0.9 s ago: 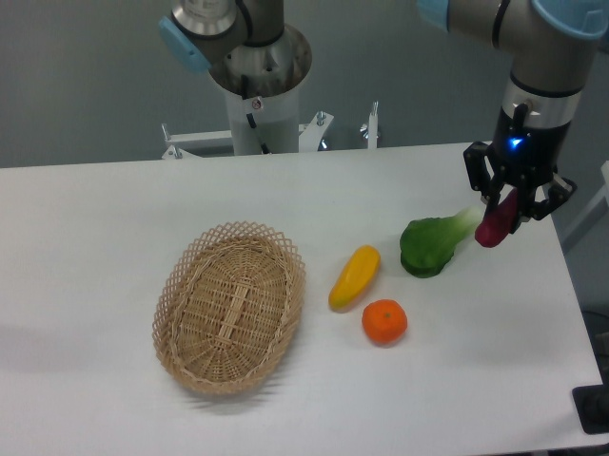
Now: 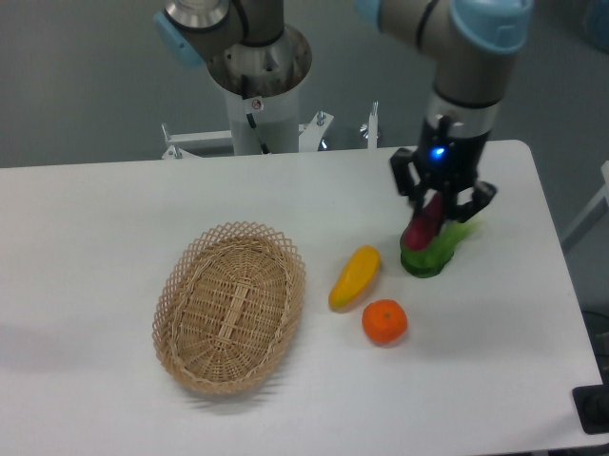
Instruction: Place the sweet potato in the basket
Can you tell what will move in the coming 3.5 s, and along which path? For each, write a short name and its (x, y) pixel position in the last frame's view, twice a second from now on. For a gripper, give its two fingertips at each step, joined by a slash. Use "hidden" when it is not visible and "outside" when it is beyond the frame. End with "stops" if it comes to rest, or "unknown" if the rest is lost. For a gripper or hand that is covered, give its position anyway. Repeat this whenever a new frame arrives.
purple sweet potato: (425, 221) (339, 259) (260, 292) (230, 305) (226, 309) stops
black robot gripper: (417, 215)/(441, 227) (330, 253)/(352, 263) (251, 287)/(272, 296) (219, 301)/(240, 311) (214, 303)/(238, 317) (217, 303)/(258, 326) (279, 307)/(339, 326) (369, 272)/(438, 293)

